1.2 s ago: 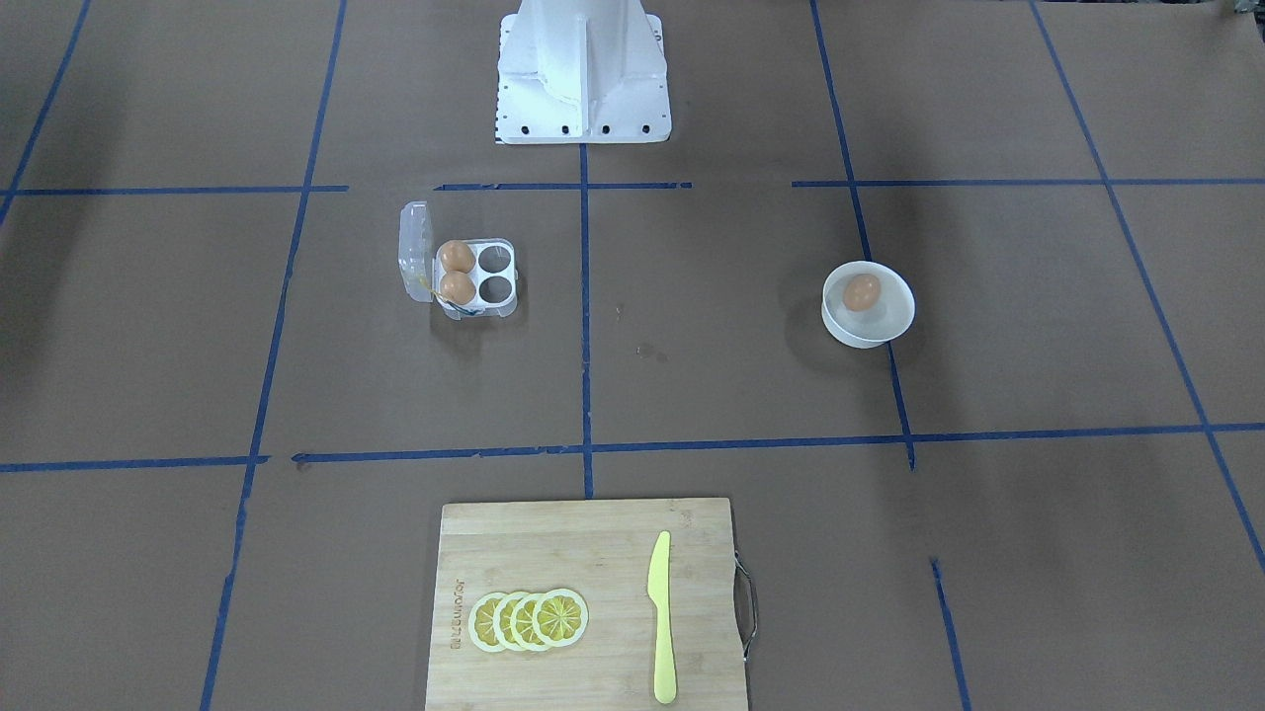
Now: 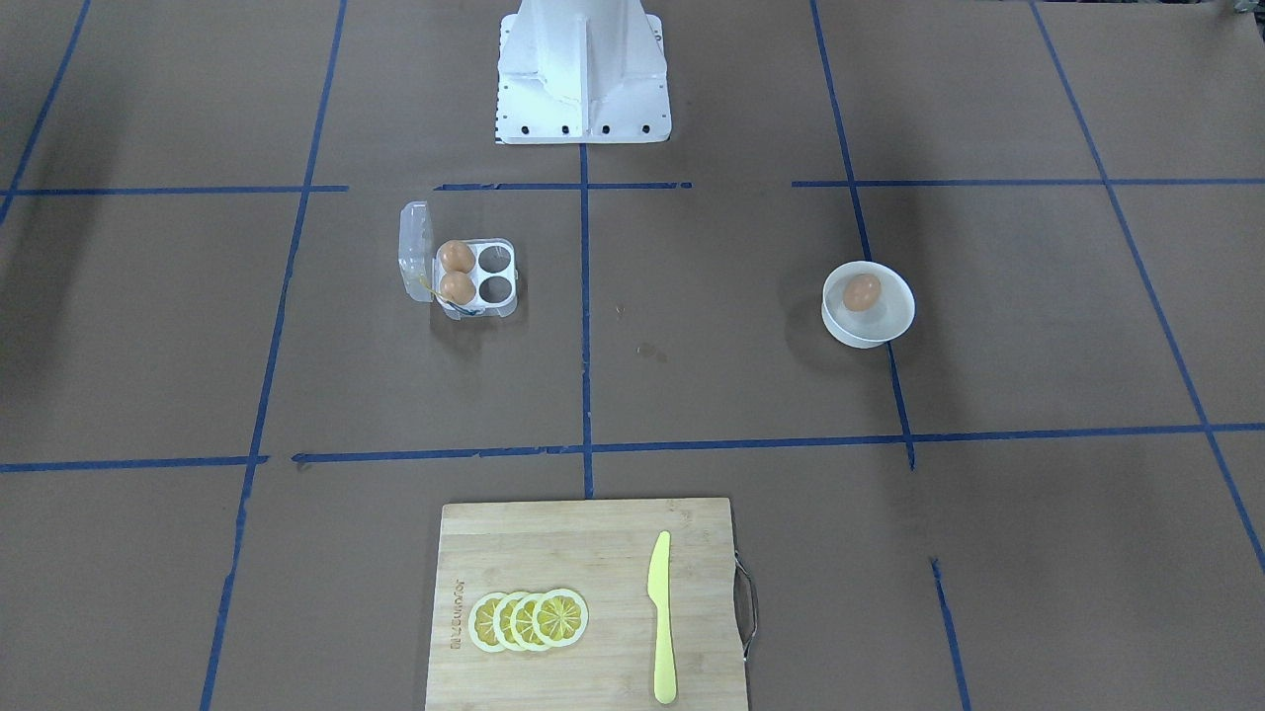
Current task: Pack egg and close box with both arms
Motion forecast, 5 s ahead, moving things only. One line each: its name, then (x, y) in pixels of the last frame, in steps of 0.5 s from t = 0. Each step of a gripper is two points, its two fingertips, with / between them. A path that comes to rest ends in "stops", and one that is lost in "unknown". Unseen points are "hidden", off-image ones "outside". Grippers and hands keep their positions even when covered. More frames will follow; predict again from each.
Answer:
robot's left gripper: outside outside outside outside (1258, 329)/(1172, 286) (1074, 317)/(1002, 283) (956, 303)/(892, 276) (899, 308)/(843, 282) (881, 310)/(843, 293) stops

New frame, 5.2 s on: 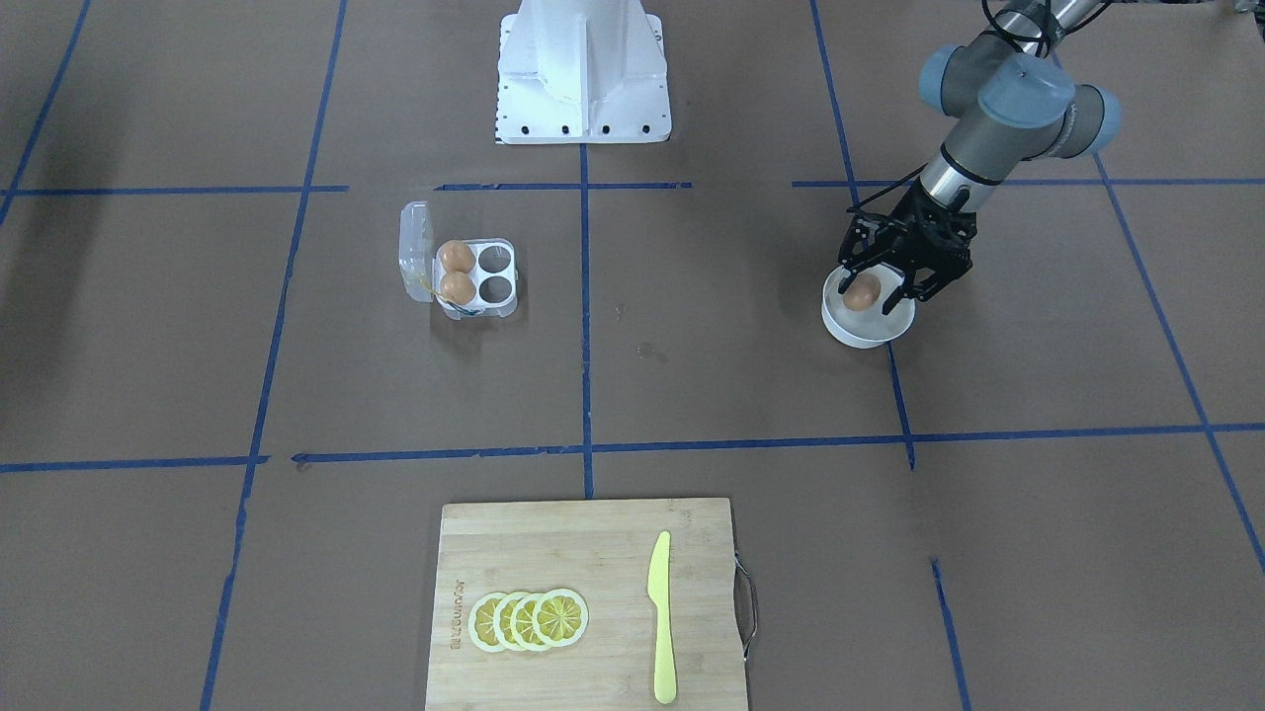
brown egg: (862, 292) (860, 291) (859, 289) (863, 291) (874, 296) (884, 301) (859, 298) (796, 285) (705, 264) (609, 241) (568, 237)
robot's left gripper: (882, 311)/(841, 291) (875, 307)/(836, 288) (874, 306)/(837, 288) (872, 306)/(838, 288) (871, 306)/(839, 289) (889, 317)/(855, 298) (891, 320)/(855, 296) (817, 307)/(783, 275) (712, 290)/(679, 254) (594, 256)/(561, 222) (550, 256)/(517, 229)

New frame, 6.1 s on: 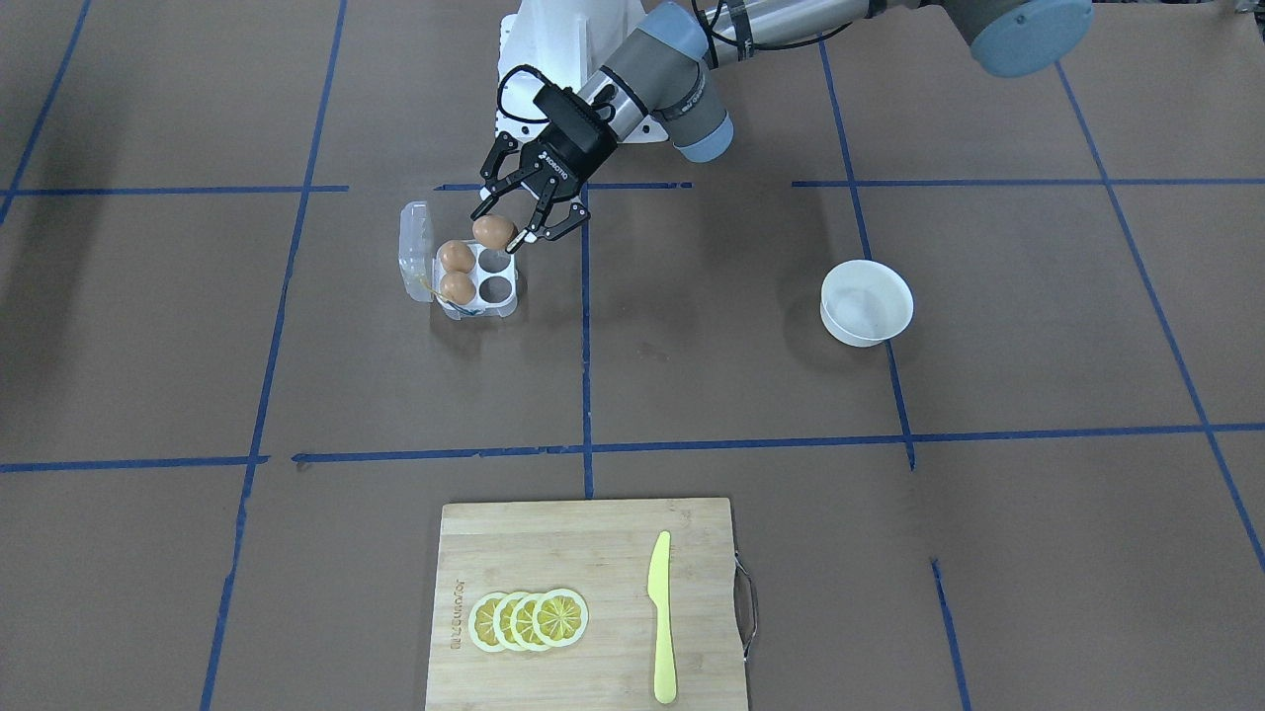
robot's left gripper: (506, 250)/(477, 221) (512, 259)/(484, 231) (509, 260)/(481, 232) (501, 261)/(474, 234) (497, 262)/(471, 234) (492, 258)/(466, 230) (493, 258)/(463, 225) (492, 256)/(459, 218) (493, 247)/(449, 190) (542, 248)/(492, 190) (689, 298)/(623, 250)

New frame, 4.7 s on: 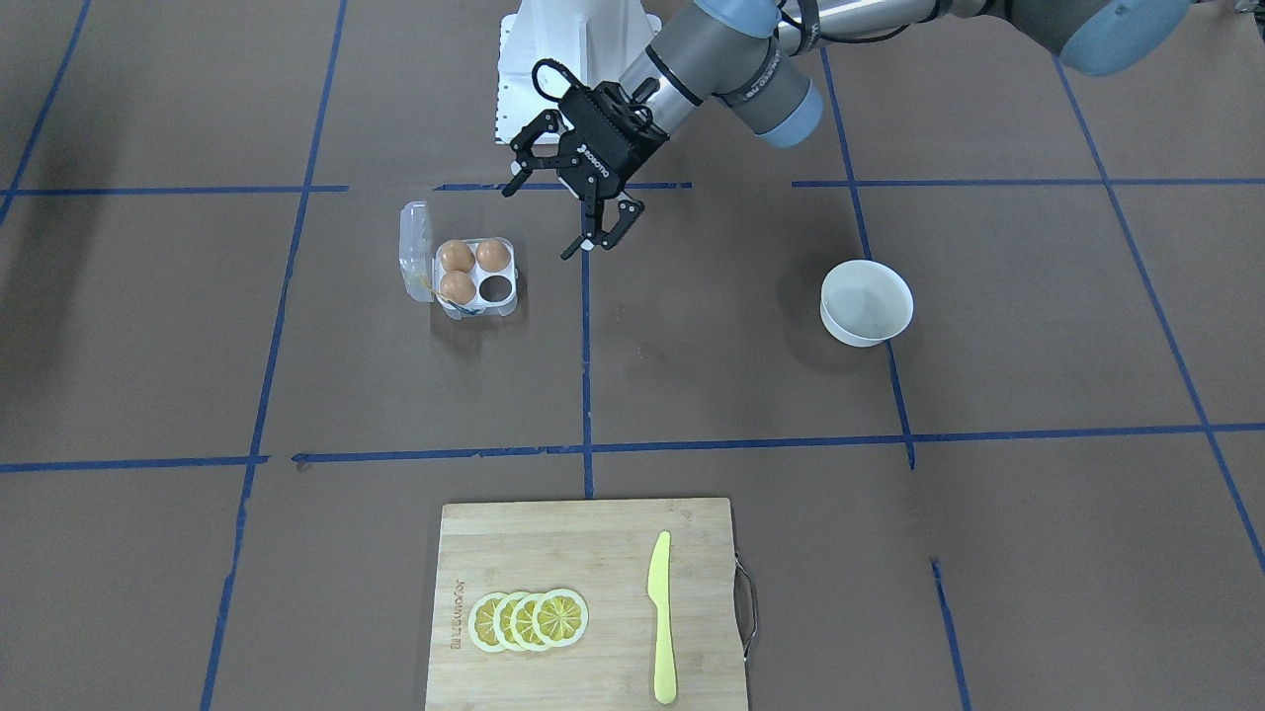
robot's left gripper: (575, 259)/(522, 203) (772, 317)/(696, 274) (1050, 345)/(951, 309) outside/(1255, 316) outside outside outside stops
robot's right gripper: outside outside outside outside outside outside (146, 245)/(76, 257) (315, 249)/(252, 262) (440, 245)/(380, 260) (461, 246)/(399, 259) (430, 269)/(365, 275)

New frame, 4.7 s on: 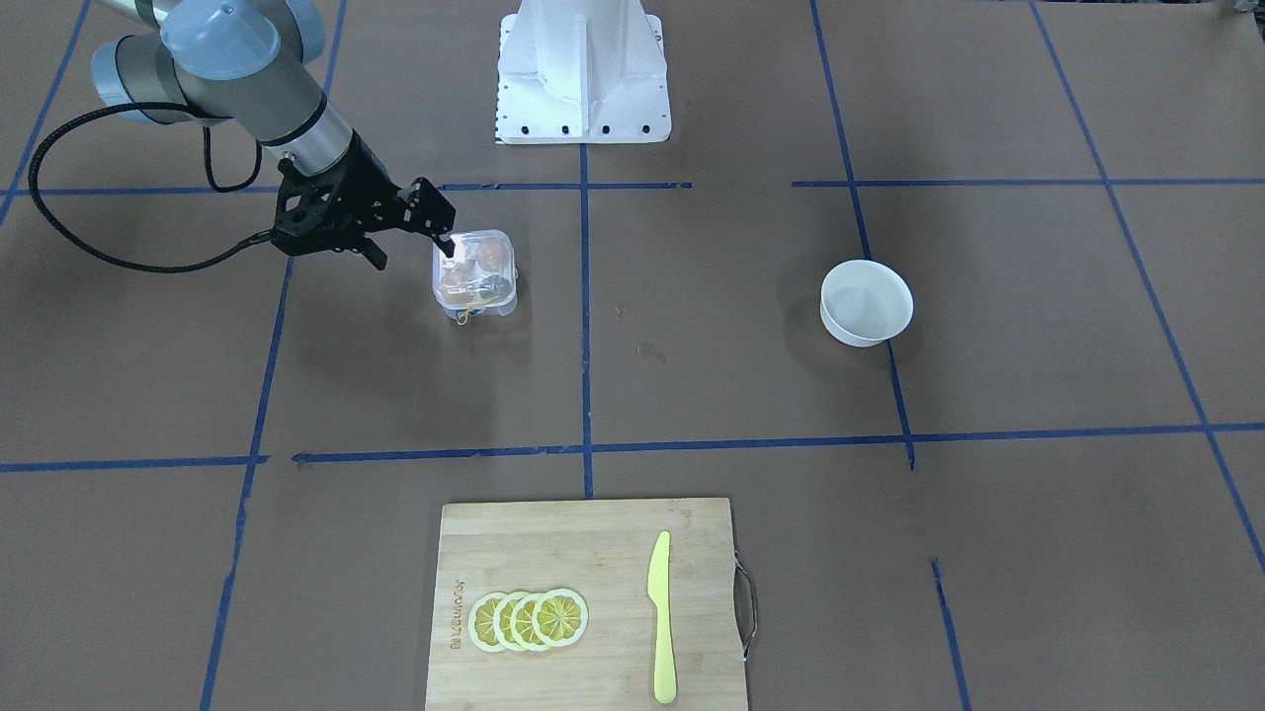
robot's right gripper: (454, 251)/(392, 262) (408, 281)/(340, 286) (292, 309)/(215, 316) (47, 313)/outside outside outside outside outside stops

